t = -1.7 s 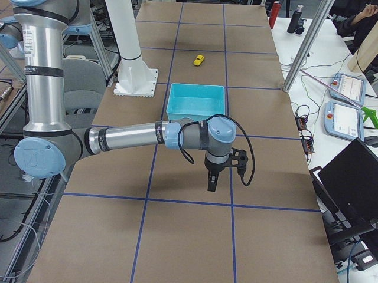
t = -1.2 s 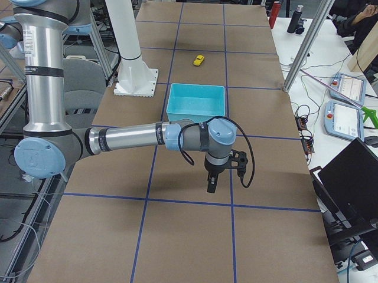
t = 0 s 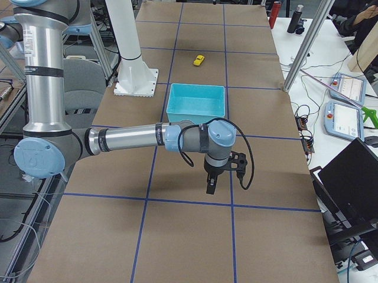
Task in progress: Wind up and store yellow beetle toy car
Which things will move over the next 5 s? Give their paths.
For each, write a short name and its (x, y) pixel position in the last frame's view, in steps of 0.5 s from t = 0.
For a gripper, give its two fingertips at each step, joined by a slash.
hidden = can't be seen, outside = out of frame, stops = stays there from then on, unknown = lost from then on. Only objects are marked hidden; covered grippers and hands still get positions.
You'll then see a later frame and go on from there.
robot's left gripper: (217, 3)/(213, 8) (216, 21)/(209, 25) (216, 34)/(207, 38) (214, 41)/(203, 44) (212, 49)/(200, 49) (208, 58)/(197, 57) (201, 62)/(190, 60) (201, 62)/(190, 60) stops

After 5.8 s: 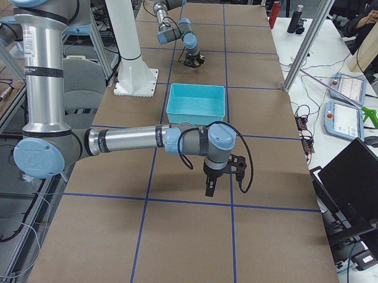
yellow beetle toy car: (198, 60) hidden hidden hidden (213, 46) (211, 45) (211, 48) stops
robot's left gripper: (201, 66)/(193, 64) (202, 64)/(196, 62) (215, 53)/(209, 52) (218, 48)/(212, 48) (215, 49)/(208, 49) (214, 51)/(208, 50) stops

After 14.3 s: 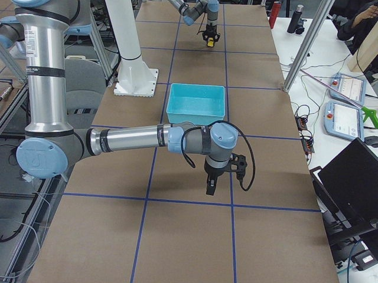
yellow beetle toy car: (210, 42) (208, 49) (205, 56) (202, 63) (198, 73) (193, 83) (192, 87) stops
robot's left gripper: (213, 48)/(207, 47) (213, 47)/(207, 47) (216, 46)/(205, 45) (216, 46)/(205, 45) (220, 40)/(209, 40) (222, 27)/(213, 30) (223, 14)/(217, 19) (214, 2)/(212, 6) outside/(205, 0) stops
robot's right gripper: (211, 173)/(209, 192) (211, 173)/(209, 192) (211, 173)/(209, 193) (211, 173)/(209, 193) (211, 173)/(209, 193) (211, 175)/(208, 194) (217, 168)/(215, 187) (222, 139)/(223, 157) (219, 90)/(227, 103) (205, 65)/(218, 73) (192, 60)/(205, 64)

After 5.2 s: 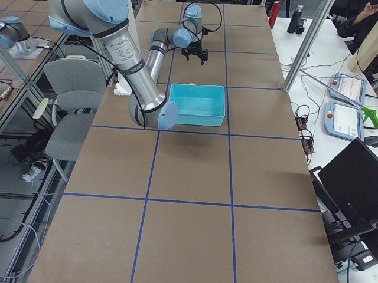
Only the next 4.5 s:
yellow beetle toy car: (192, 87) (192, 87) (192, 87) (192, 87) (192, 87) (192, 83) (193, 78) (205, 59) (208, 70) (202, 93)
robot's right gripper: (188, 62)/(202, 65) (182, 72)/(195, 74) (184, 81)/(198, 82) (186, 85)/(199, 86) (187, 87)/(199, 88) (190, 88)/(196, 88) (190, 77)/(197, 77) (203, 58)/(210, 58) (204, 74)/(212, 74) (198, 95)/(205, 94)

